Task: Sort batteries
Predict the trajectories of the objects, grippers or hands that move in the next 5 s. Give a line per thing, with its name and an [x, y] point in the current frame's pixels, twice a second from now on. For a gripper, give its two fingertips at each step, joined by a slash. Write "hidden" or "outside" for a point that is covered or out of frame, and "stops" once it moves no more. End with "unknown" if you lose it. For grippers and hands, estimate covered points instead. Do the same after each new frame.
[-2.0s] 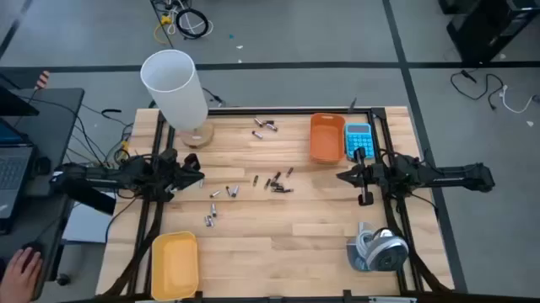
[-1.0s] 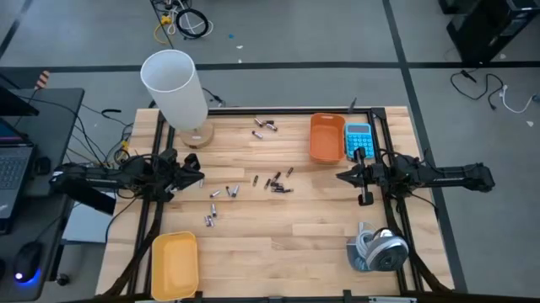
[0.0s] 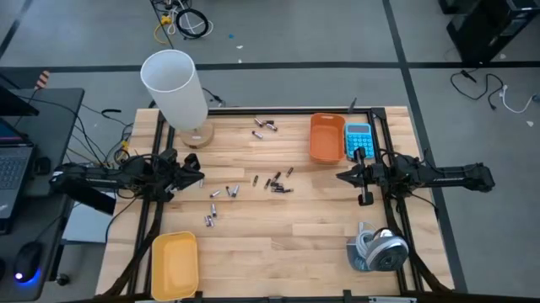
robot's left gripper: [204, 176]/[203, 177] [204, 174]/[203, 175] [203, 167]/[203, 169] [217, 167]/[217, 169] [228, 167]/[228, 169] [225, 166]/[226, 168] [223, 169]/[224, 171] [222, 171]/[222, 172] stops
robot's right gripper: [336, 176]/[336, 176] [338, 174]/[338, 174] [346, 168]/[346, 168] [357, 158]/[357, 158] [333, 144]/[333, 144] [306, 141]/[306, 140] [285, 145]/[285, 144] [271, 150]/[271, 149] [268, 161]/[268, 161] [273, 180]/[273, 179] [280, 193]/[280, 192]

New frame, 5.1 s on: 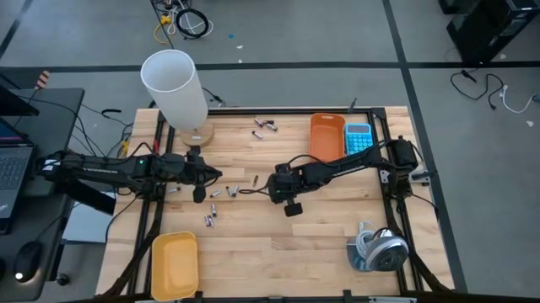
robot's right gripper: [279, 193]/[279, 192] [277, 196]/[277, 192] [277, 195]/[277, 190] [277, 195]/[277, 190] [277, 197]/[276, 193] [277, 196]/[276, 193] [278, 195]/[278, 194] [277, 190]/[277, 190] [281, 163]/[281, 162] [308, 133]/[309, 133] [322, 139]/[322, 139]

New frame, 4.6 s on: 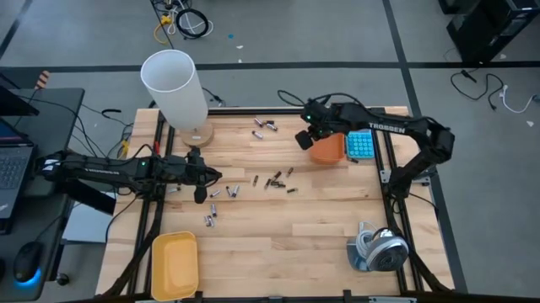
robot's right gripper: [312, 134]/[312, 133] [323, 140]/[323, 139] [320, 144]/[320, 144] [317, 145]/[319, 144] [317, 145]/[319, 144] [316, 145]/[319, 144] [304, 141]/[306, 139] [277, 160]/[277, 157] [292, 185]/[292, 182] [294, 190]/[293, 185] [292, 192]/[291, 186]

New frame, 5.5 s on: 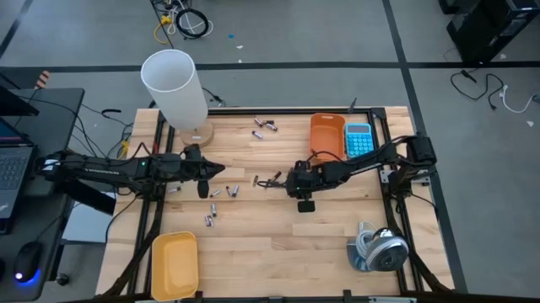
robot's right gripper: [294, 192]/[294, 186] [294, 195]/[294, 189] [295, 194]/[294, 191] [295, 192]/[295, 192] [304, 181]/[304, 181] [303, 154]/[303, 154] [322, 129]/[322, 129] [323, 137]/[323, 137] [320, 136]/[322, 135] stops

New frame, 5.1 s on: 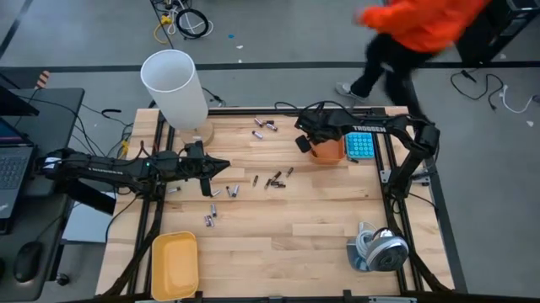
robot's right gripper: [314, 137]/[317, 135] [302, 134]/[304, 132] [286, 156]/[287, 153] [280, 183]/[279, 180] [281, 187]/[281, 182] [285, 187]/[285, 182] [278, 189]/[278, 184] [281, 191]/[282, 186] stops

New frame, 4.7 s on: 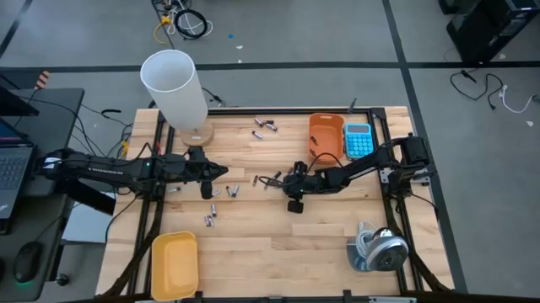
robot's right gripper: [284, 191]/[284, 187] [283, 190]/[284, 189] [285, 189]/[285, 189] [290, 170]/[290, 169] [317, 144]/[317, 144] [325, 143]/[325, 143] stops

